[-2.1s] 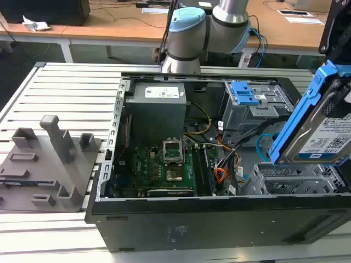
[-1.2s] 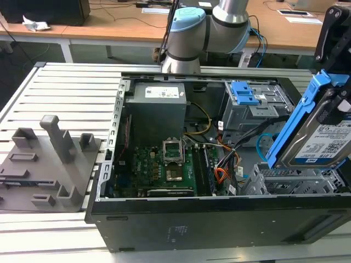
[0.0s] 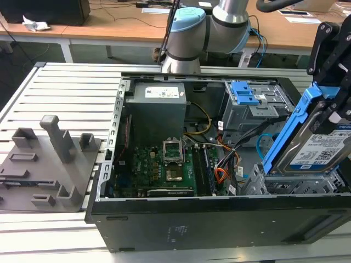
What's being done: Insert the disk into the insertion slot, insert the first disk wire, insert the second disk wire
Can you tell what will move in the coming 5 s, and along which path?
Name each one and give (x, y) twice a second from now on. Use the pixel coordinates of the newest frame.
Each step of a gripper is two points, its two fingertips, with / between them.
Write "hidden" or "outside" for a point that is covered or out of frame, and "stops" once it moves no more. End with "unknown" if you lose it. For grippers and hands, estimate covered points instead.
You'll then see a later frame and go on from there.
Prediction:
hard disk in blue caddy: (324, 132) (321, 135) (319, 136) (316, 133) (314, 133) (310, 139) (307, 143) (304, 148) (302, 151) (295, 161) (281, 184)
gripper: (308, 112)/(318, 128) (305, 116)/(315, 131) (303, 120)/(312, 135) (302, 115)/(311, 129) (301, 116)/(309, 129) (297, 121)/(305, 135) (293, 126)/(301, 140) (290, 131)/(298, 145) (288, 134)/(295, 148) stops

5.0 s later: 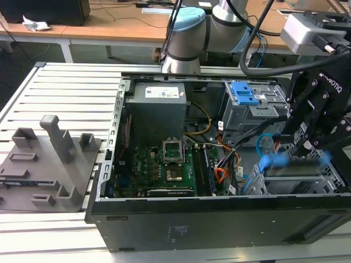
gripper: (287, 133)/(296, 150) (286, 131)/(297, 152) (289, 139)/(293, 145) (291, 142)/(291, 142) (291, 142)/(292, 142) (290, 145)/(290, 145) (287, 149)/(287, 149) (284, 153)/(284, 153) (283, 154)/(284, 155) (287, 155)/(287, 156) (287, 155)/(287, 156)

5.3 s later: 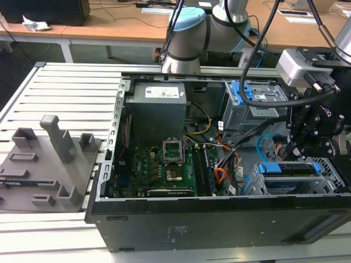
gripper: (287, 155)/(287, 156) (287, 155)/(288, 156) (286, 152)/(289, 159) (286, 151)/(291, 161) (295, 150)/(300, 160) (302, 147)/(308, 156) (298, 139)/(303, 148) (294, 130)/(298, 138) (289, 131)/(293, 139) (285, 135)/(290, 143) (285, 135)/(289, 143)

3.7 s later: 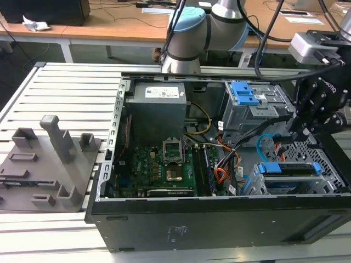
red and orange power cable with black connector: (280, 151) (280, 151) (280, 151) (280, 151) (280, 151) (280, 151) (281, 152) (284, 154) (286, 157) (289, 160) (290, 160)
gripper: (293, 129)/(298, 138) (286, 132)/(291, 141) (285, 135)/(289, 143) (286, 137)/(288, 142) (286, 138)/(288, 141) (287, 138)/(288, 141) (289, 142)/(290, 145) (292, 148)/(294, 152) (295, 154)/(297, 157) (298, 159)/(300, 163) (299, 161)/(301, 165)

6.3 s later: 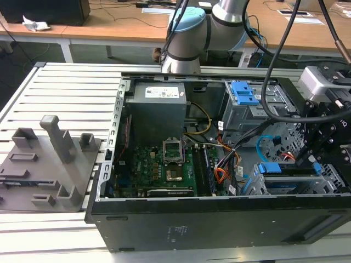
gripper: (300, 158)/(302, 162) (300, 159)/(302, 162) (300, 159)/(302, 162) (300, 160)/(302, 164) (300, 160)/(302, 164) (303, 155)/(307, 162) (309, 150)/(311, 153) (313, 148)/(313, 148) (307, 148)/(307, 148) (298, 148)/(298, 148) (298, 148)/(298, 148)

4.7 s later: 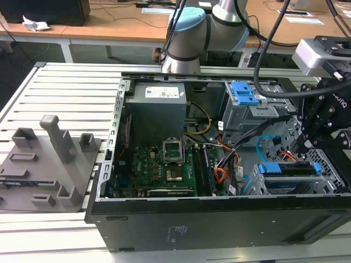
gripper: (298, 148)/(298, 148) (298, 148)/(298, 148) (298, 148)/(298, 148) (294, 141)/(301, 154) (285, 131)/(290, 143) (279, 131)/(284, 143) (276, 132)/(282, 144) (273, 132)/(279, 144) (271, 134)/(278, 145) (271, 134)/(277, 144) (273, 138)/(275, 141)

